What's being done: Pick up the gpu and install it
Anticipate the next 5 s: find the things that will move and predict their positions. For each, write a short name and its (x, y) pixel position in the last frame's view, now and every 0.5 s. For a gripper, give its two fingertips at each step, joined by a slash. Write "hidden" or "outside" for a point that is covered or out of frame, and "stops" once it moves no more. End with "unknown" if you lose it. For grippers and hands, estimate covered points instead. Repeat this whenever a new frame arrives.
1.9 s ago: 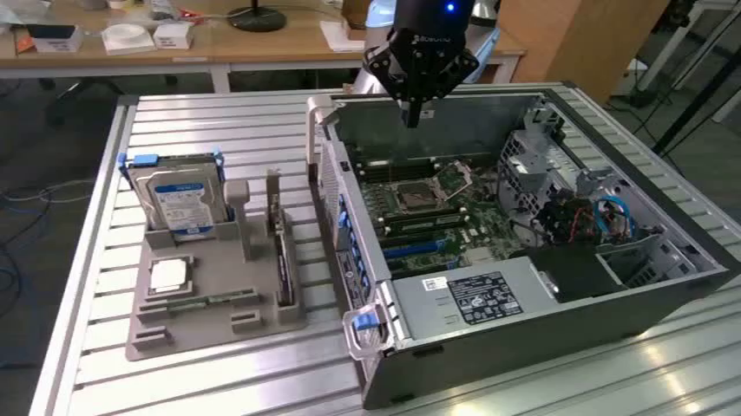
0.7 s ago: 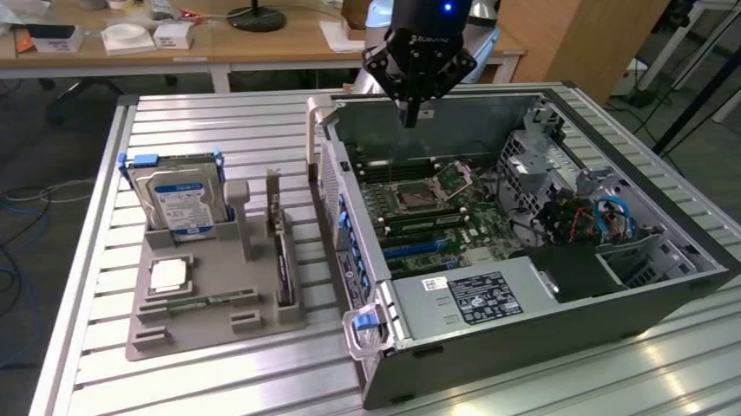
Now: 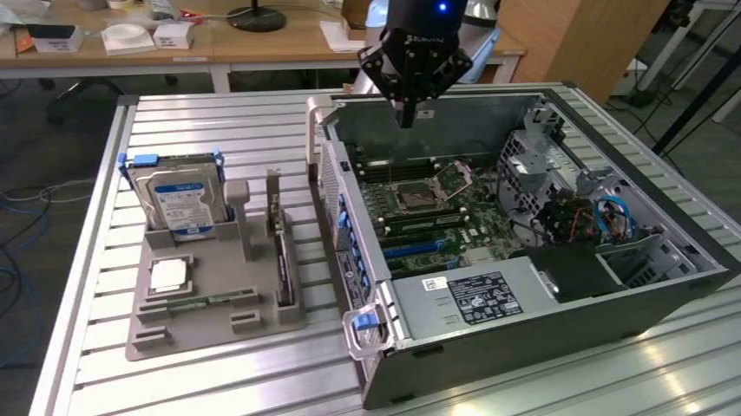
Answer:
gripper: (403, 124)/(402, 124) (399, 124)/(399, 124) (396, 124)/(395, 124) (392, 125)/(391, 125) (388, 125)/(387, 125) (383, 125)/(383, 125) (378, 126)/(378, 126) (374, 126)/(373, 126) (369, 127)/(368, 127) (364, 127)/(363, 127) (359, 127)/(358, 127)

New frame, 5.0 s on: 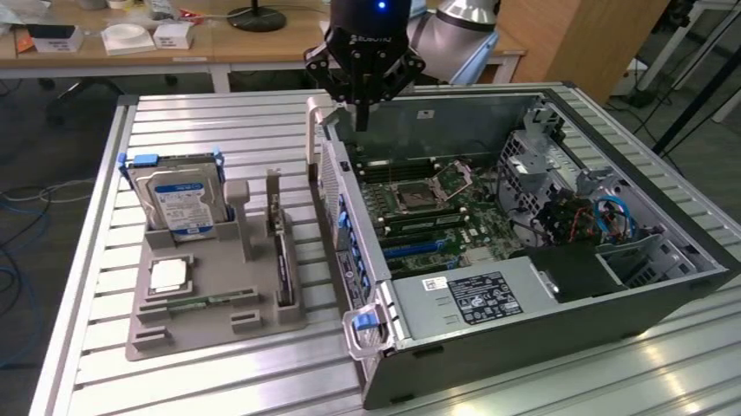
gripper: (359, 127)/(358, 127) (354, 128)/(353, 128) (348, 128)/(348, 128) (343, 128)/(342, 128) (337, 129)/(337, 129) (328, 130)/(327, 130) (322, 130)/(321, 130) (316, 131)/(315, 131) (310, 131)/(309, 131) (304, 131)/(304, 131) (299, 132)/(298, 132)

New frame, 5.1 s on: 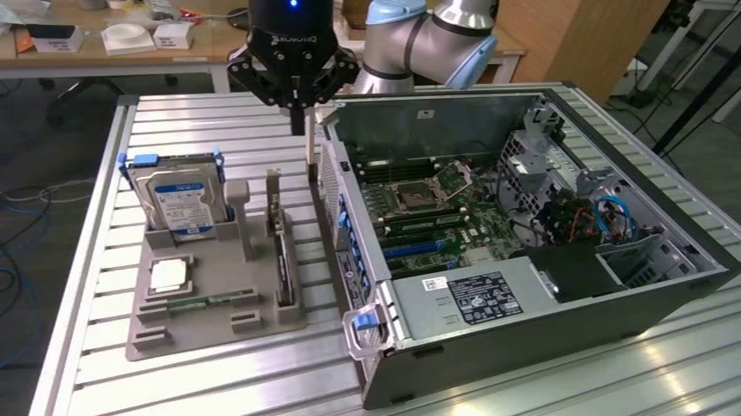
gripper: (297, 132)/(297, 132) (290, 133)/(290, 133) (284, 133)/(283, 133) (277, 133)/(277, 134) (272, 134)/(271, 134) (268, 134)/(268, 134) (268, 134)/(268, 134) (268, 135)/(268, 135) (269, 137)/(268, 137) (269, 142)/(269, 142) (269, 144)/(269, 144)

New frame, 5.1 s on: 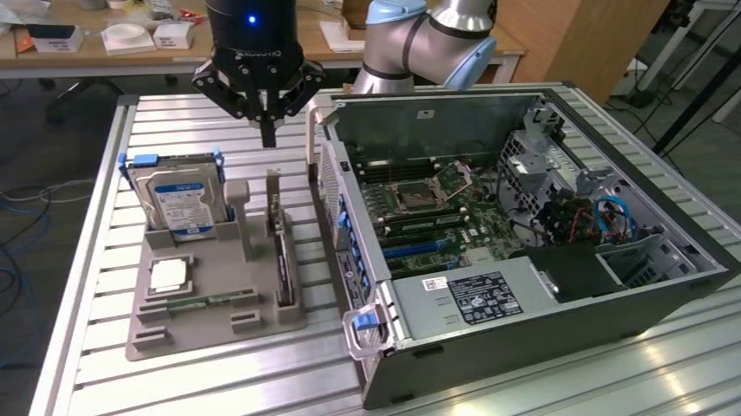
gripper: (269, 144)/(269, 144) (269, 144)/(269, 144) (269, 146)/(269, 146) (270, 149)/(269, 149) (270, 152)/(270, 152) (270, 155)/(270, 156) (271, 159)/(270, 159) (271, 163)/(271, 163) (272, 168)/(271, 168) (272, 172)/(272, 172) (273, 176)/(272, 176)

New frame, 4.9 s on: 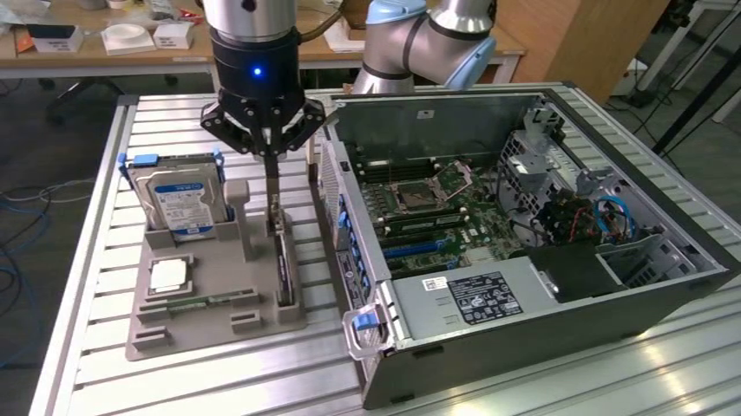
gripper: (273, 175)/(272, 175) (273, 178)/(273, 179) (273, 183)/(273, 183) (274, 186)/(273, 186) (274, 190)/(274, 190) (274, 193)/(274, 193) (275, 197)/(274, 198) (276, 203)/(275, 203) (277, 209)/(276, 209) (278, 219)/(278, 219) (279, 225)/(279, 225)

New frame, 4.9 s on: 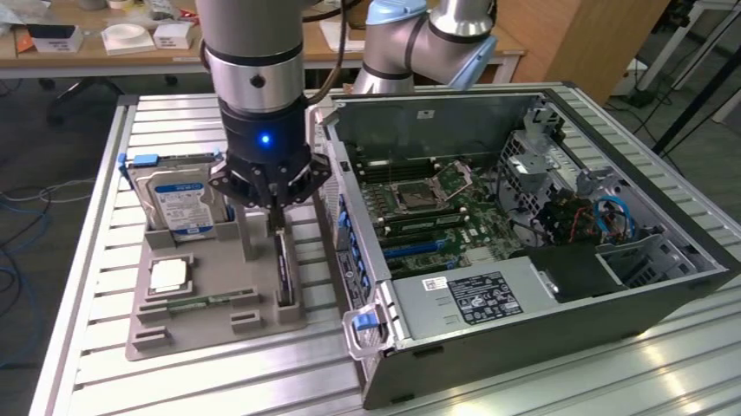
gripper: (279, 224)/(279, 224) (279, 226)/(279, 226) (280, 227)/(279, 227) (286, 228)/(272, 229) (294, 227)/(265, 230) (295, 229)/(264, 232) (295, 232)/(264, 235) (295, 235)/(265, 239) (296, 238)/(265, 242) stops

